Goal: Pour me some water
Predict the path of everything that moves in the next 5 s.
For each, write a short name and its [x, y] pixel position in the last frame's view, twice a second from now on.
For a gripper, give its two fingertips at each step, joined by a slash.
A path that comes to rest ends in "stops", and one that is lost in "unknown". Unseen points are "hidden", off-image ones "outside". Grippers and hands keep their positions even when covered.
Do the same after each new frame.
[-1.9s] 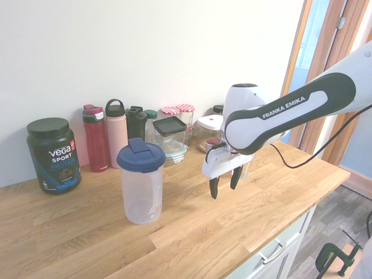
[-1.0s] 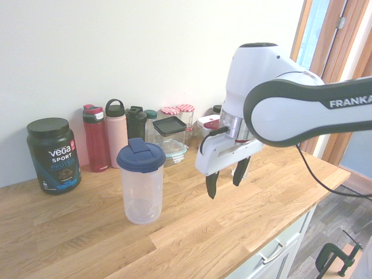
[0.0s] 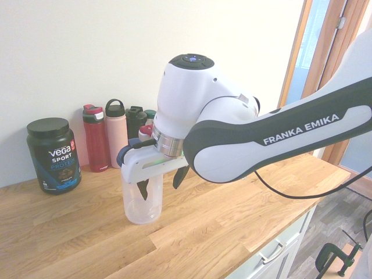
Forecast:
clear plastic pitcher with blue lid: [142, 181] [142, 181] [144, 181] [160, 175] [176, 169] [199, 163] [252, 161] [295, 156] [305, 154] [292, 143] [289, 138]
robot gripper: [145, 200]/[175, 189] [141, 194]/[169, 185] [144, 193]/[163, 185] [166, 185]/[180, 179] [188, 177]/[197, 172] [217, 169]/[221, 166] [274, 162]/[274, 159] [319, 153]/[317, 150] [326, 146]/[324, 143] [311, 132]/[309, 130] [304, 127]/[302, 124]

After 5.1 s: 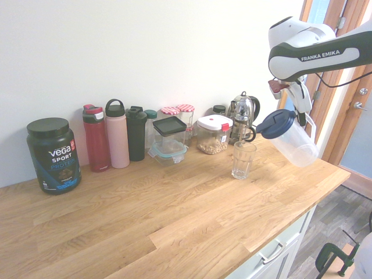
clear plastic pitcher with blue lid: [288, 138] [287, 136] [283, 137] [286, 138] [290, 137] [295, 138] [299, 146] [292, 154] [247, 170] [162, 186] [162, 191]
robot gripper: [303, 126]/[301, 124] [300, 123]/[298, 121] [295, 125]/[293, 123] [299, 127]/[298, 125] [305, 129]/[305, 126] [311, 132]/[312, 129] [313, 145]/[315, 143] [308, 158]/[311, 155] [265, 176]/[268, 173] [175, 195]/[180, 192] [173, 200]/[179, 197]

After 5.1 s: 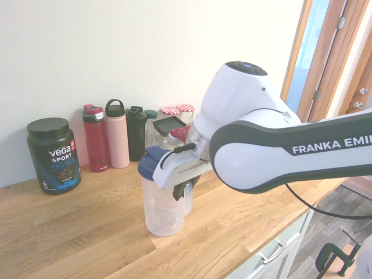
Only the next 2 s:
clear plastic pitcher with blue lid: [164, 191] [154, 185] [144, 182] stops
robot gripper: [176, 201]/[181, 197] [167, 195]/[172, 192] [157, 192]/[164, 188] [161, 201]/[175, 192] [181, 209]/[197, 192]

